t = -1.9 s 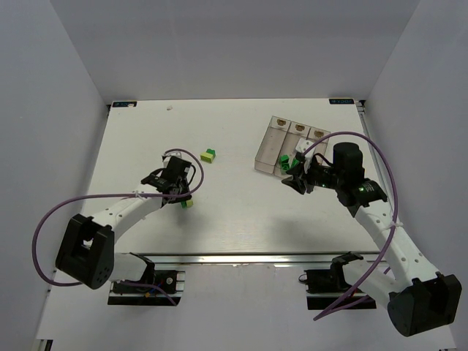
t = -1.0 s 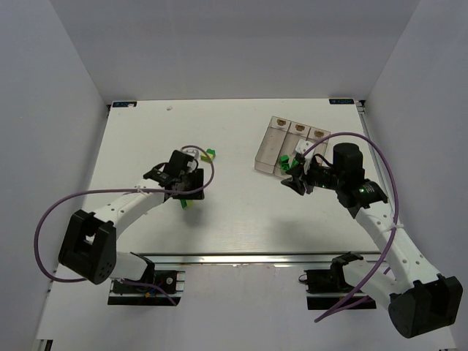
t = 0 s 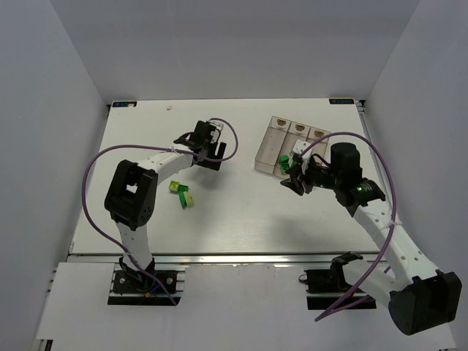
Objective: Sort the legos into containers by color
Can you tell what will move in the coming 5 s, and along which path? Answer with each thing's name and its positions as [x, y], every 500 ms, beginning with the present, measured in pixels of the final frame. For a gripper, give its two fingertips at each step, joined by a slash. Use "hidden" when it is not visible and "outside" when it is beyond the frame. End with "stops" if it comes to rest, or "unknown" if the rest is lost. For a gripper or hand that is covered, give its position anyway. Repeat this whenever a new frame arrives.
green square lego brick: hidden hidden hidden hidden hidden hidden [257, 184] [258, 186] [261, 189] [264, 190] [265, 192]
robot's left gripper: [196, 160]/[215, 166] [193, 149]/[212, 154] [196, 153]/[213, 159] [199, 154]/[214, 159] [202, 157]/[213, 161] [211, 162]/[222, 165] [247, 176]/[256, 183] [249, 181]/[255, 193] [254, 184]/[260, 197] [258, 185]/[264, 199] [259, 187]/[264, 200]
robot's right gripper: [280, 181]/[285, 172] [280, 182]/[285, 172] [280, 182]/[285, 172] [280, 182]/[285, 172] [280, 182]/[285, 172] [278, 183]/[285, 170] [272, 176]/[284, 164] [270, 179]/[278, 173] [268, 183]/[273, 178] [265, 185]/[269, 180] [262, 185]/[267, 181]

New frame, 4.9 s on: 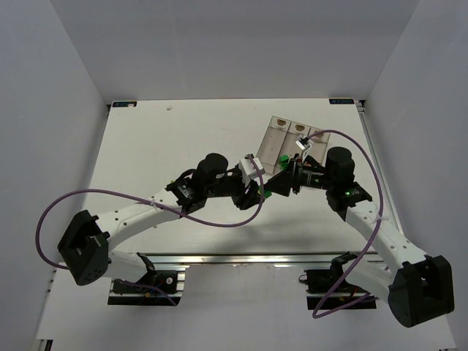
robot's left gripper: [259, 187]/[264, 200] [259, 187]/[265, 200] [256, 186]/[262, 199] [256, 188]/[263, 201] [253, 185]/[260, 198] [252, 185]/[259, 198] [252, 185]/[259, 198] [252, 186]/[259, 199] [252, 186]/[259, 199] [252, 186]/[259, 199] [243, 177]/[252, 190]
robot's right gripper: [262, 185]/[267, 181] [261, 185]/[266, 181] [259, 187]/[264, 182] [258, 188]/[263, 184] [258, 187]/[263, 184] [258, 187]/[262, 185] [259, 187]/[262, 185] [261, 186]/[264, 183] [263, 184]/[265, 183] [264, 183]/[264, 183] [259, 183]/[272, 173]

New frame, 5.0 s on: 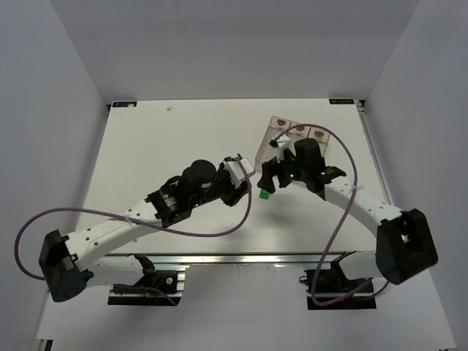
lime lego brick: hidden [234, 173] [234, 175] [234, 175] [234, 175] [235, 175] [236, 176] [241, 178] [248, 181] hidden hidden
green square lego brick: [265, 194] [265, 194] [265, 194] hidden [262, 175] hidden hidden hidden [290, 173] stops
robot's left gripper: [242, 175]/[250, 189] [228, 163]/[239, 176] [228, 164]/[239, 178] [228, 164]/[239, 178] [228, 164]/[239, 178] [229, 165]/[239, 178] [230, 166]/[240, 179] [231, 166]/[241, 180] [241, 172]/[250, 185] [257, 153]/[267, 159] [266, 146]/[277, 150]
robot's right gripper: [258, 184]/[272, 173] [258, 194]/[274, 182] [258, 197]/[272, 185] [259, 197]/[266, 191] [260, 180]/[266, 174] [278, 165]/[286, 161] [284, 162]/[292, 159] [283, 162]/[294, 157] [293, 147]/[293, 147] [292, 151]/[293, 150] [298, 150]/[301, 148]

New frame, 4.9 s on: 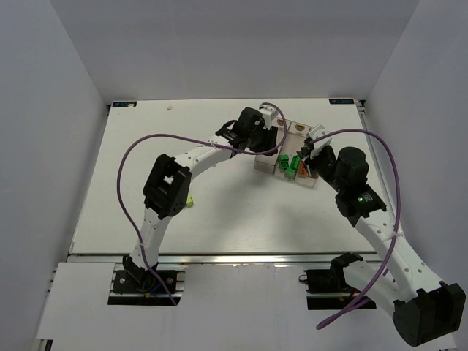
robot's left gripper: [266, 147]/[277, 151] [264, 144]/[276, 148] [263, 144]/[277, 148] [255, 159]/[255, 159] [186, 171]/[208, 166] [161, 191]/[181, 178] [163, 186]/[180, 173] [163, 189]/[179, 178] [165, 188]/[180, 178] [167, 188]/[181, 179] [171, 188]/[181, 181]
robot's right gripper: [297, 151]/[300, 148] [298, 149]/[302, 147] [297, 150]/[302, 146] [298, 149]/[303, 146] [292, 157]/[300, 150] [289, 160]/[297, 152] stops

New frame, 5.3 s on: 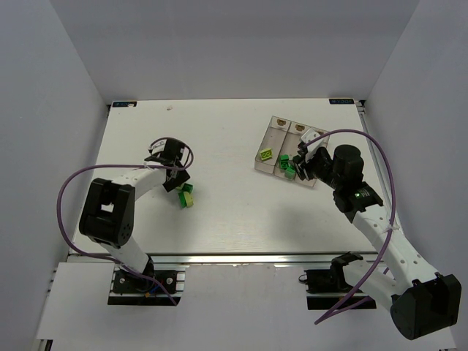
small lime lego brick: [179, 186] [202, 172] [235, 165] [244, 165] [250, 167] [252, 168] hidden hidden hidden hidden hidden
green oblong lego brick: [187, 188] [209, 176] [241, 169] [250, 168] [256, 171] [257, 174] [259, 175] hidden hidden [261, 179] [266, 173]
robot's left gripper: [174, 187]/[183, 181] [198, 173]/[207, 168] [233, 162]/[241, 159] [243, 159]/[250, 157] [248, 163]/[255, 162] [250, 165]/[257, 164] [253, 171]/[261, 170] [253, 173]/[262, 173] [253, 173]/[262, 174] [252, 174]/[261, 174] [251, 169]/[261, 170]
robot's right gripper: [289, 160]/[297, 152] [282, 169]/[294, 154] [265, 185]/[275, 170] [261, 176]/[274, 167] [260, 176]/[272, 170] [254, 182]/[265, 177] [253, 183]/[264, 179] [254, 184]/[262, 180] [255, 184]/[260, 182] [257, 183]/[260, 182] [263, 179]/[265, 179]

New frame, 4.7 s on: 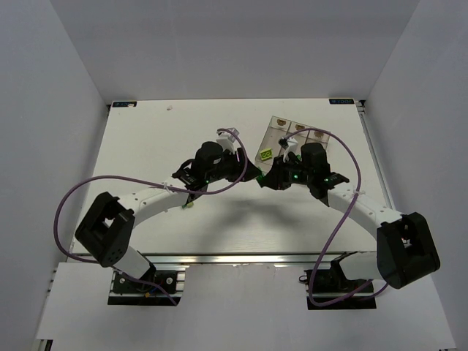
green oblong lego brick: [261, 179] [271, 168] [283, 164] hidden hidden [288, 151] stops
robot's left gripper: [252, 172]/[261, 172] [249, 166]/[258, 167] [241, 158]/[251, 160] [239, 158]/[250, 161] [239, 158]/[250, 161] [246, 162]/[256, 166] [267, 147]/[277, 149] [266, 139]/[276, 141] [262, 142]/[275, 144] [251, 149]/[263, 151] [187, 167]/[208, 159]
robot's right gripper: [260, 182]/[262, 181] [268, 175]/[270, 174] [287, 165]/[290, 164] [290, 162]/[295, 161] [284, 161]/[304, 154] [291, 154]/[291, 154] [295, 152]/[295, 152] [296, 152]/[296, 152] [295, 152]/[295, 152] [294, 153]/[294, 153] [290, 159]/[294, 155]

